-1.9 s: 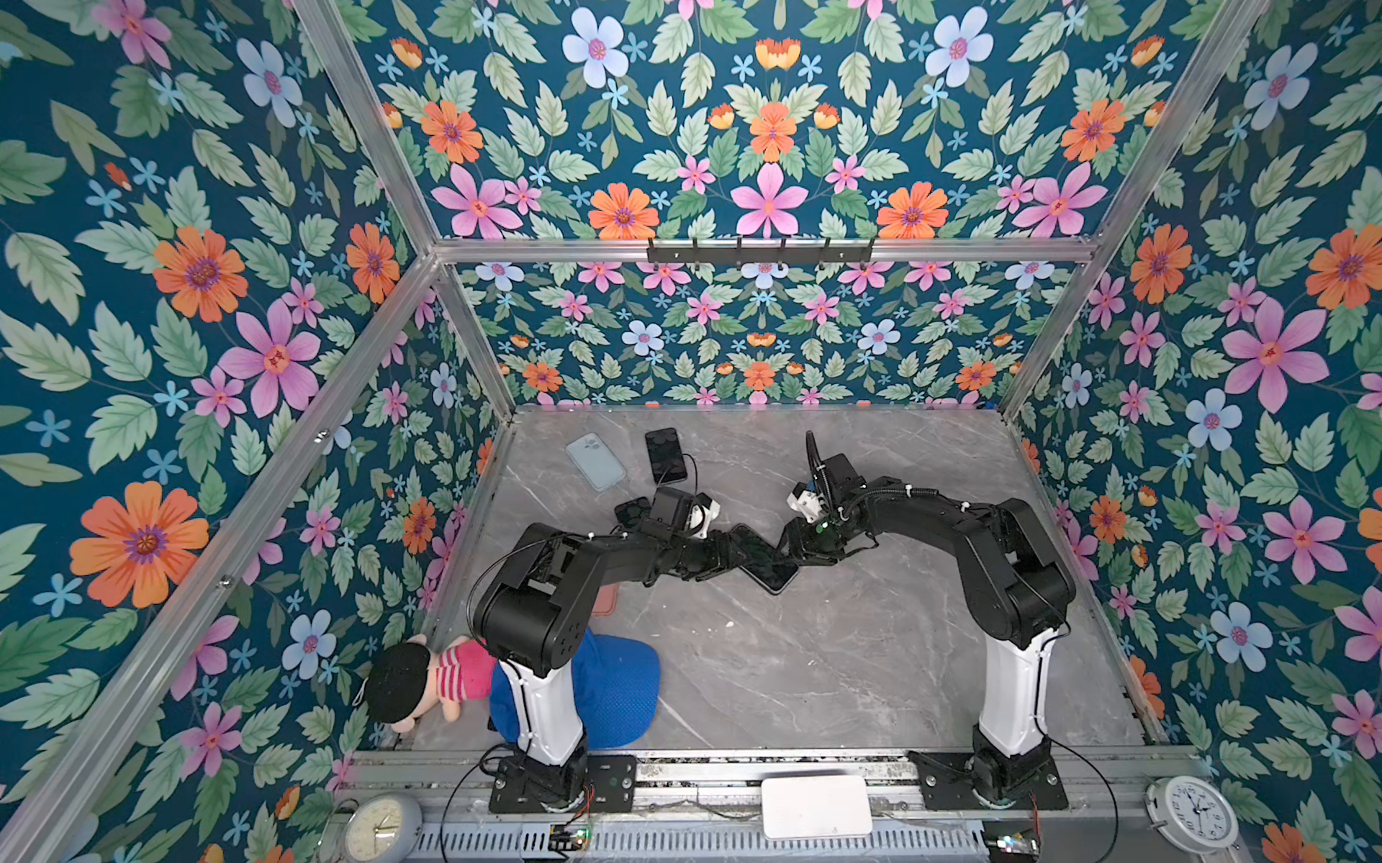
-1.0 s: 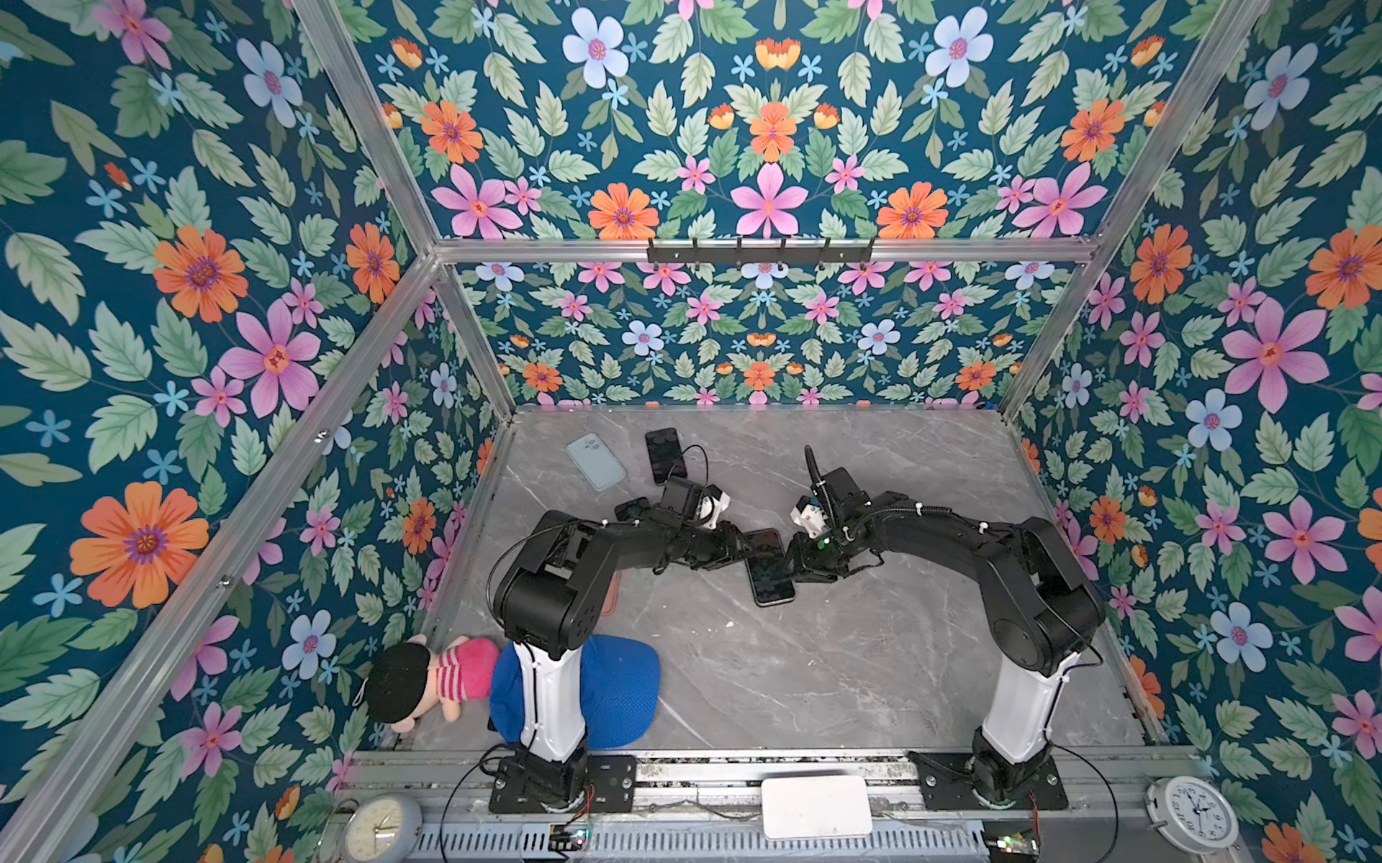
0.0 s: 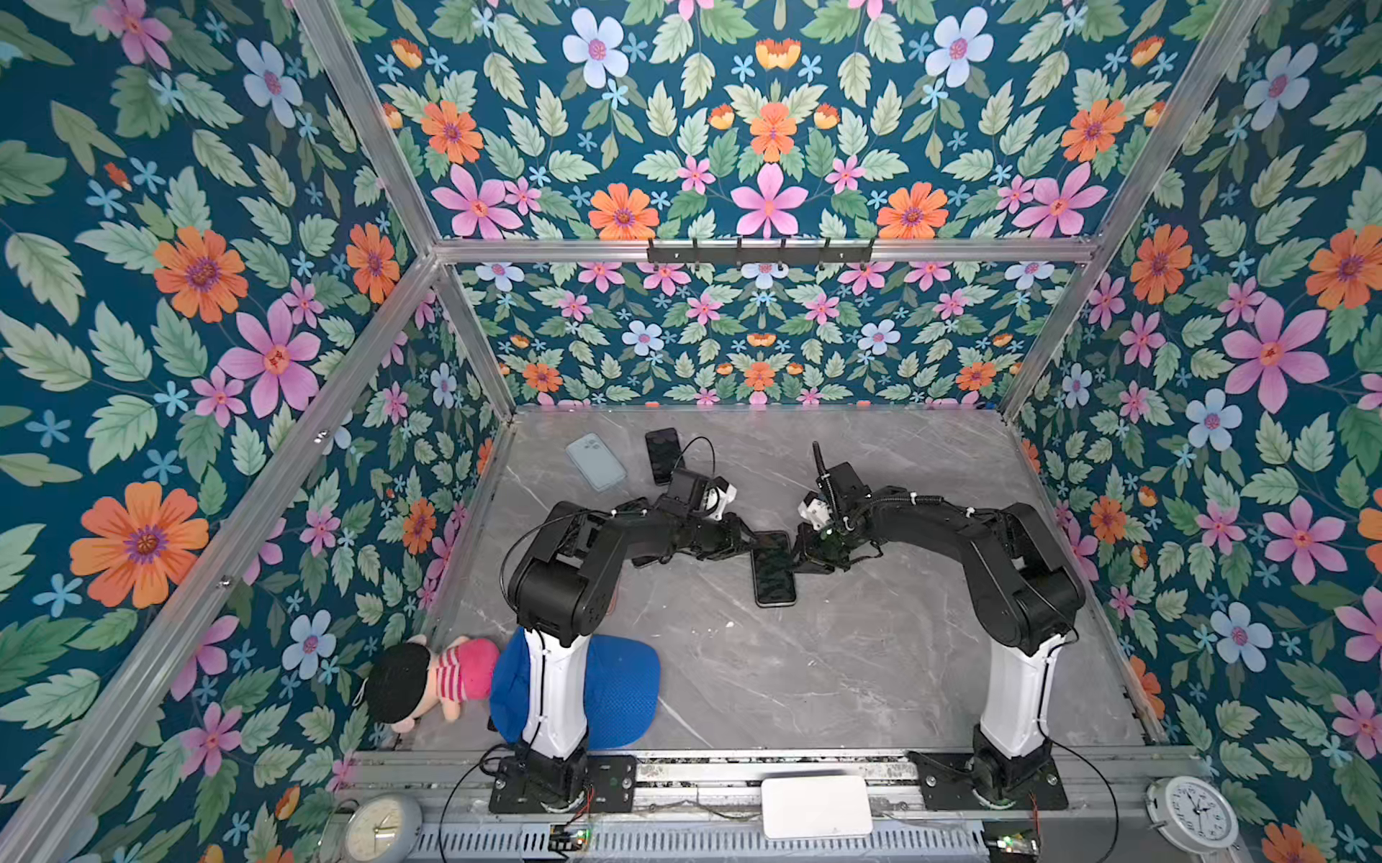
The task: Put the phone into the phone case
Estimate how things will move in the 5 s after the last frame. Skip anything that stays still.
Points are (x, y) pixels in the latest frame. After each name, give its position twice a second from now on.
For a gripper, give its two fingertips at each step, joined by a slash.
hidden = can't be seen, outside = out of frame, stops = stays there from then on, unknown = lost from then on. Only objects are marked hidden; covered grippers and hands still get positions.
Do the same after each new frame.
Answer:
left gripper: (758, 548)/(758, 542) (758, 548)/(758, 542) (749, 570)/(751, 561) (754, 591)/(756, 583) stops
right gripper: (792, 565)/(790, 557) (792, 565)/(790, 557) (792, 563)/(790, 554) (797, 583)/(795, 574) (790, 587)/(788, 578) stops

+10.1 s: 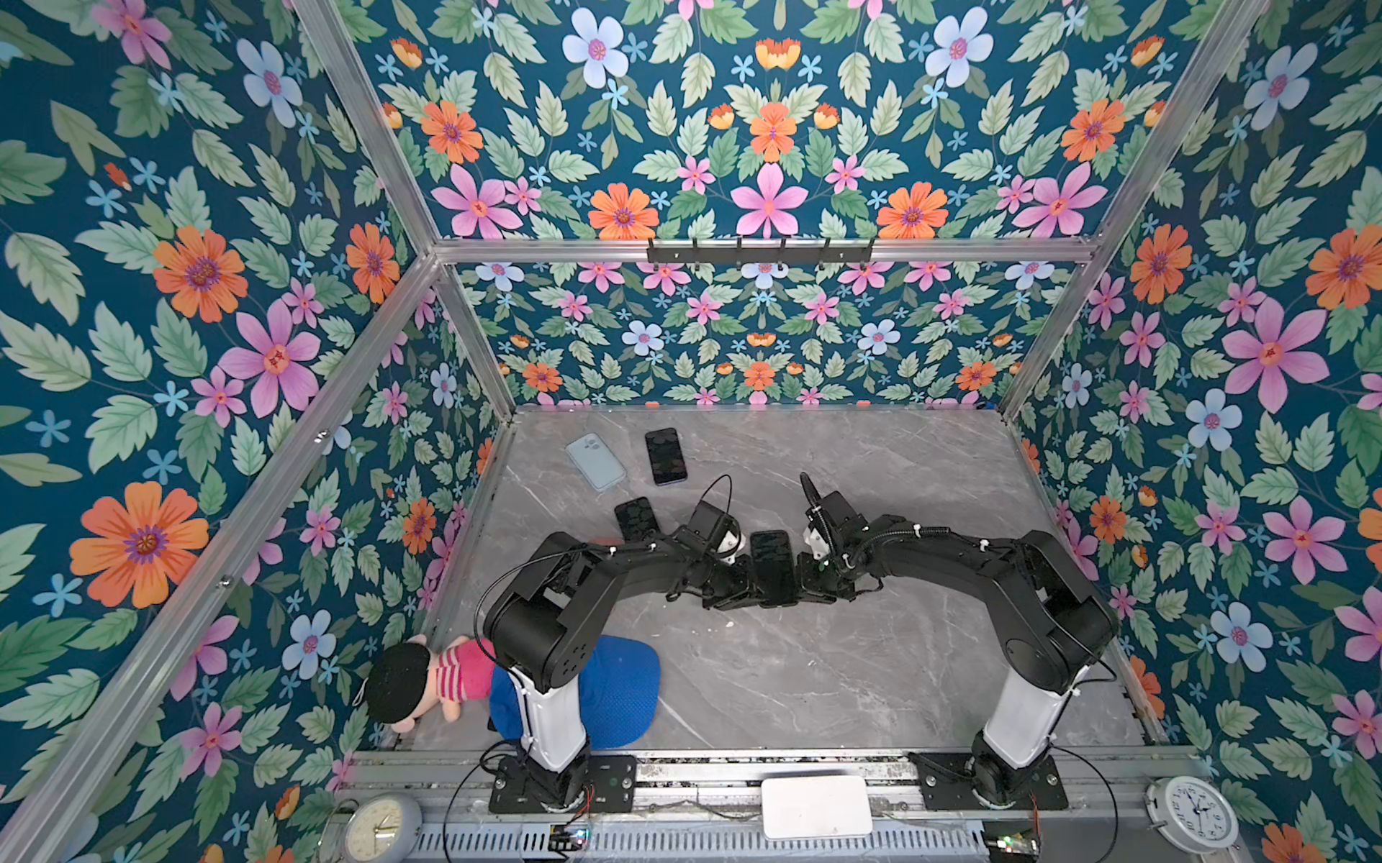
black phone with dark case: (773, 567) (773, 567) (773, 567) (774, 567) (775, 567) (775, 567) (775, 567) (775, 567) (775, 567) (791, 549) (810, 526)
left gripper: (762, 598)/(764, 589) (756, 576)/(758, 567) (760, 561)/(762, 552) (762, 553)/(764, 545) (762, 554)/(764, 546) (758, 556)/(760, 548) (740, 560)/(742, 552) (725, 564)/(728, 556) (716, 567)/(720, 558) (712, 556)/(717, 547) (708, 542)/(714, 533)
right gripper: (797, 593)/(795, 585) (792, 587)/(790, 578) (787, 567)/(785, 559) (785, 556)/(783, 547) (786, 554)/(784, 546) (792, 557)/(781, 546) (817, 564)/(769, 550) (823, 569)/(754, 559) (816, 570)/(746, 564) (827, 551)/(764, 546) (843, 527)/(788, 523)

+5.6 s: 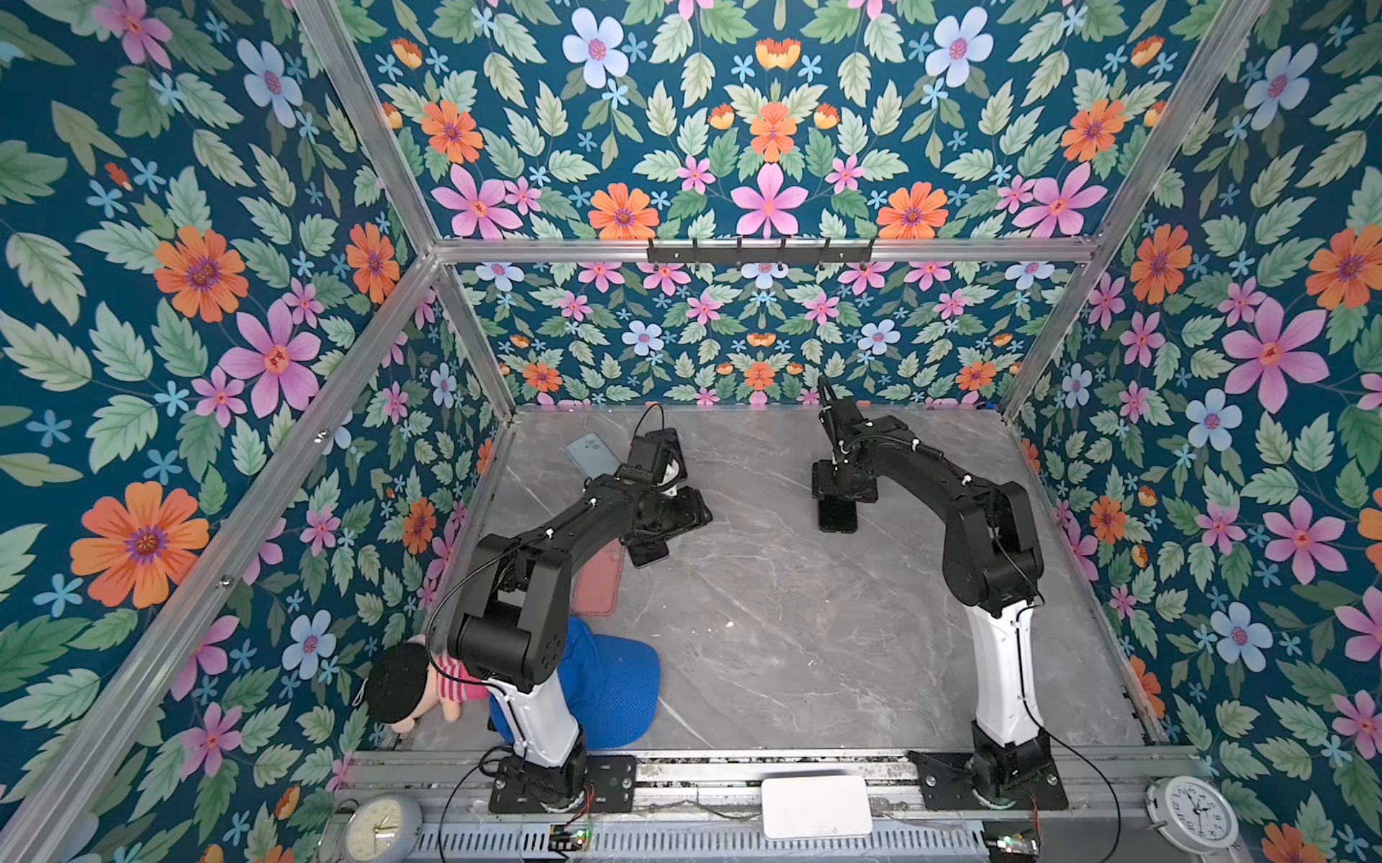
black phone: (665, 455) (665, 455) (665, 455) (665, 455) (665, 455) (665, 455) (668, 458) (682, 472) (717, 502) (745, 522) (754, 526)
left gripper: (704, 524)/(710, 516) (672, 513)/(691, 503) (652, 513)/(685, 501) (651, 496)/(689, 484) (649, 479)/(693, 467) (647, 467)/(693, 457) (649, 469)/(692, 461) (663, 484)/(706, 474) (697, 515)/(742, 504) (721, 536)/(772, 524) (700, 530)/(753, 515)
right gripper: (862, 498)/(816, 494) (864, 501)/(816, 498) (870, 505)/(816, 503) (854, 506)/(801, 503) (837, 507)/(786, 503) (825, 506)/(776, 502) (823, 506)/(775, 502) (825, 511)/(778, 507) (839, 529)/(790, 523) (851, 544)/(801, 537) (849, 545)/(798, 538)

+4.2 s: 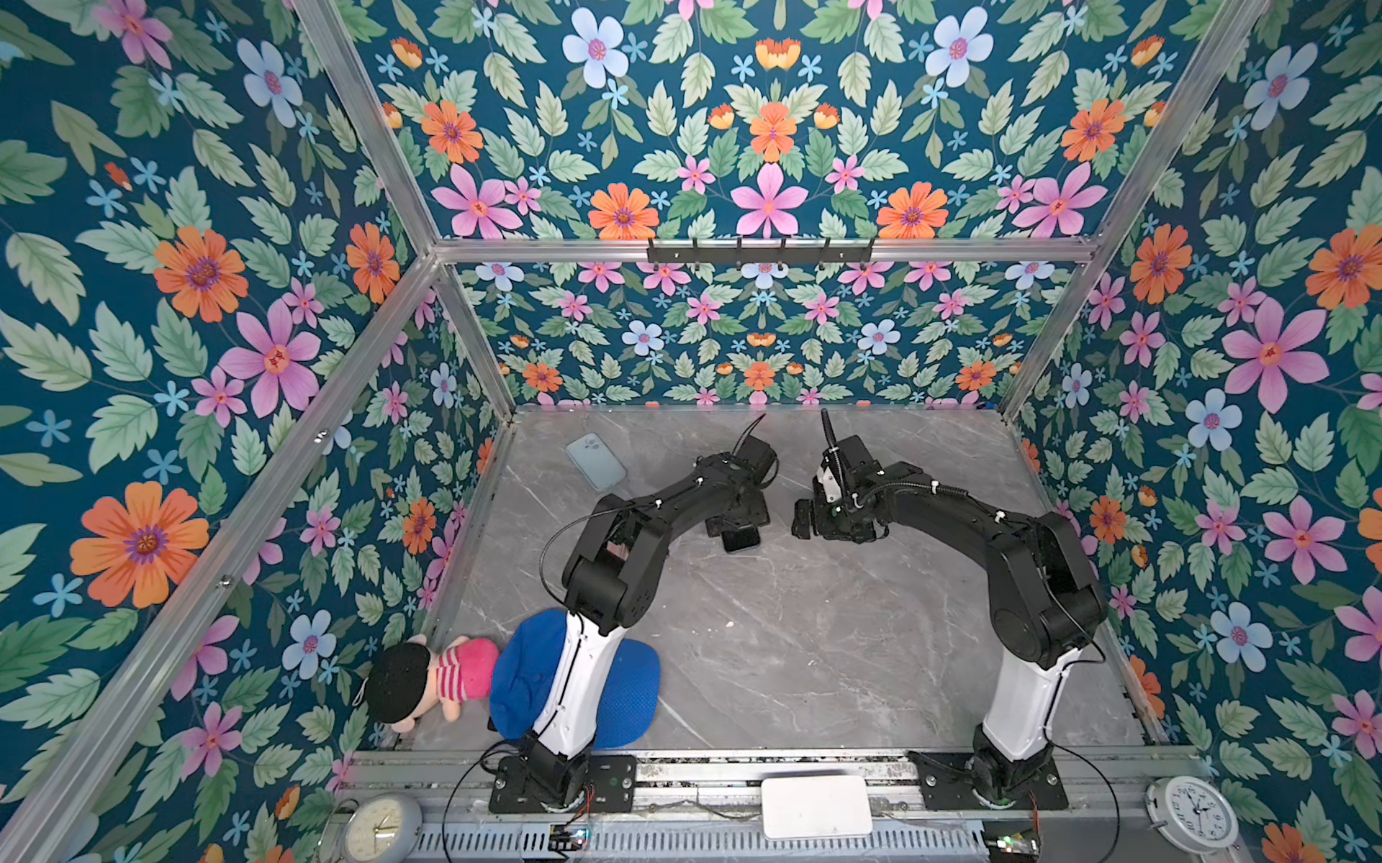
light blue phone case: (596, 462) (596, 462) hidden hidden (596, 462) (596, 462) (596, 462) (596, 462) (605, 460) (665, 521) (695, 552)
left gripper: (715, 531)/(762, 520) (726, 540)/(778, 527) (672, 518)/(723, 502) (605, 492)/(654, 472) (567, 483)/(608, 460) (570, 483)/(605, 464) (577, 479)/(609, 457) (577, 479)/(609, 457) (585, 479)/(620, 455) (642, 542)/(680, 521) (671, 578)/(711, 559)
right gripper: (846, 539)/(797, 533) (854, 547)/(804, 540) (842, 542)/(791, 534) (828, 534)/(777, 526) (825, 529)/(773, 522) (823, 531)/(771, 522) (823, 531)/(771, 522) (823, 531)/(771, 522) (825, 531)/(775, 524) (823, 560)/(771, 558) (824, 573)/(770, 573)

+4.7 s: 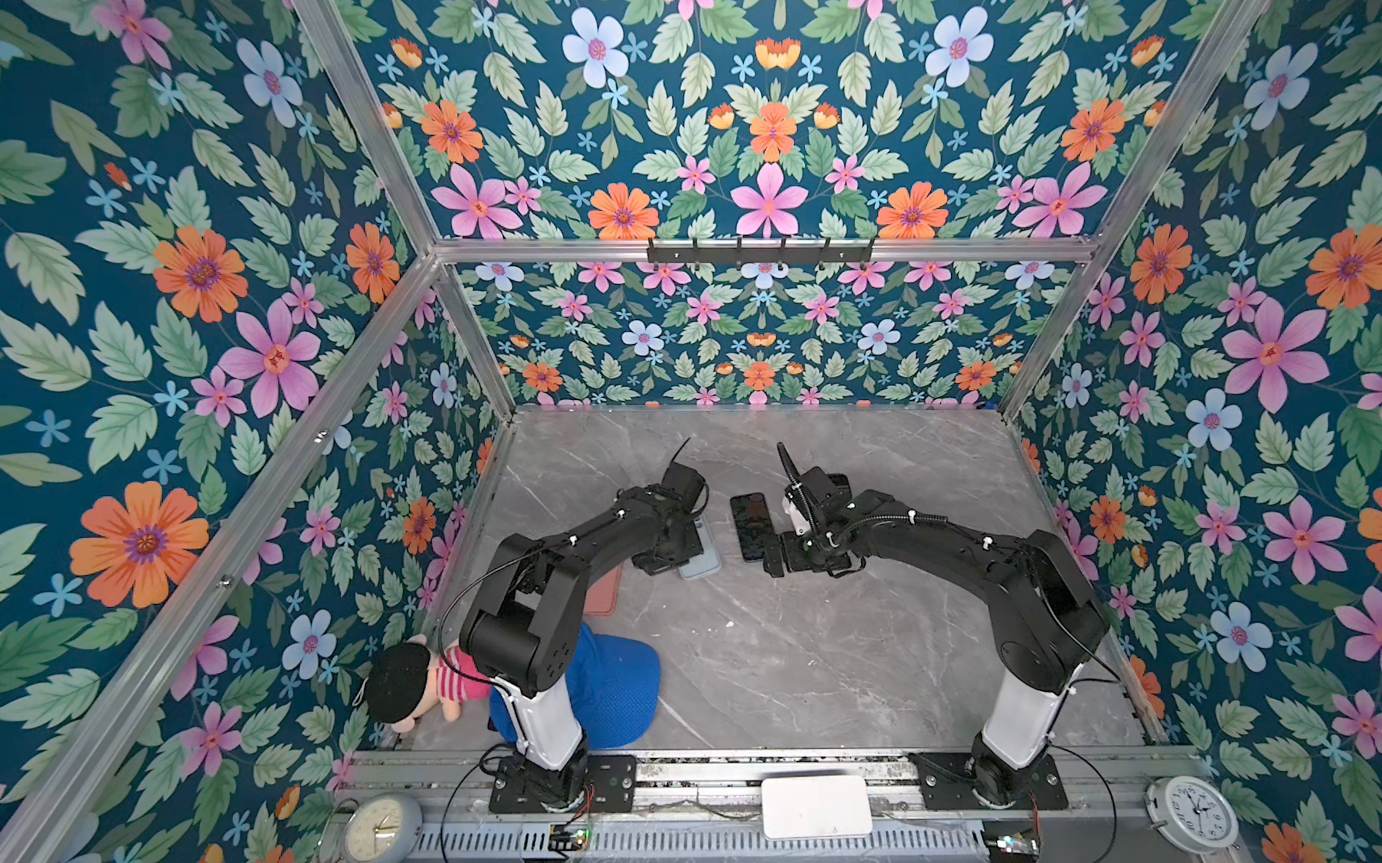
light blue phone case: (689, 546) (699, 557) (709, 567) stops
left gripper: (665, 567)/(704, 548) (675, 585)/(716, 566) (685, 602)/(729, 585) (691, 613)/(736, 595) (688, 602)/(736, 583) (661, 576)/(712, 553) (646, 571)/(704, 546) (640, 572)/(702, 546) (644, 554)/(698, 530) (670, 526)/(708, 506) (707, 513)/(728, 495)
right gripper: (823, 572)/(769, 572) (825, 573)/(771, 574) (828, 575)/(774, 577) (829, 576)/(777, 580) (824, 573)/(772, 572) (811, 553)/(757, 552) (797, 543)/(745, 541) (786, 542)/(736, 541) (786, 540)/(739, 542) (793, 543)/(748, 542) (802, 545)/(758, 538)

